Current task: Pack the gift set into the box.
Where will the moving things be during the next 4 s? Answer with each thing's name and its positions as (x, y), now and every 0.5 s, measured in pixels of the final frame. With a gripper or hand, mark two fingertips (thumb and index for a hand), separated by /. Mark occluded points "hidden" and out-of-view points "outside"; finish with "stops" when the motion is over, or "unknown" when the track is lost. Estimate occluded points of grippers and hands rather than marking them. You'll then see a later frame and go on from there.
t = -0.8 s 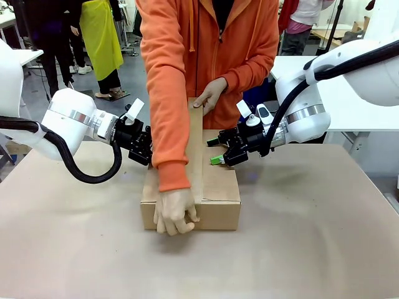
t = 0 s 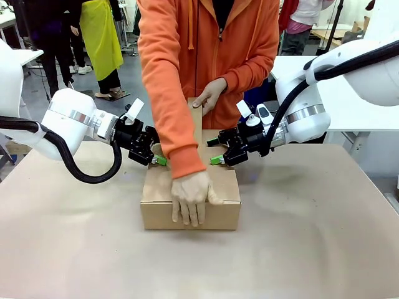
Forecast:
brown packing tape strip: (194, 161) (194, 162) (193, 164) (193, 165) (193, 169) (193, 173) stops
hand on the left: (223, 202)/(201, 222) (219, 174)/(201, 198) (215, 145)/(200, 173) (211, 121)/(200, 151) (208, 115)/(201, 140) (202, 115)/(198, 134) (188, 135)/(185, 147) outside outside
hand on the right: (193, 105)/(199, 116) (195, 107)/(200, 118) (196, 108)/(201, 119) (198, 110)/(201, 121) (198, 116)/(202, 127) (201, 122)/(206, 134) (216, 129)/(219, 144) (218, 135)/(223, 149) (224, 139)/(229, 152)
robot's left gripper: (167, 163)/(175, 145) (167, 163)/(175, 145) (167, 163)/(175, 145) (167, 163)/(175, 145) (167, 163)/(175, 145) (167, 163)/(175, 145) (167, 163)/(175, 145) (163, 159)/(171, 141) (65, 119)/(76, 94)
robot's right gripper: (208, 145)/(211, 161) (208, 145)/(211, 161) (208, 146)/(211, 161) (208, 146)/(211, 161) (208, 146)/(211, 161) (208, 146)/(211, 161) (208, 146)/(211, 161) (217, 133)/(221, 148) (301, 107)/(302, 120)

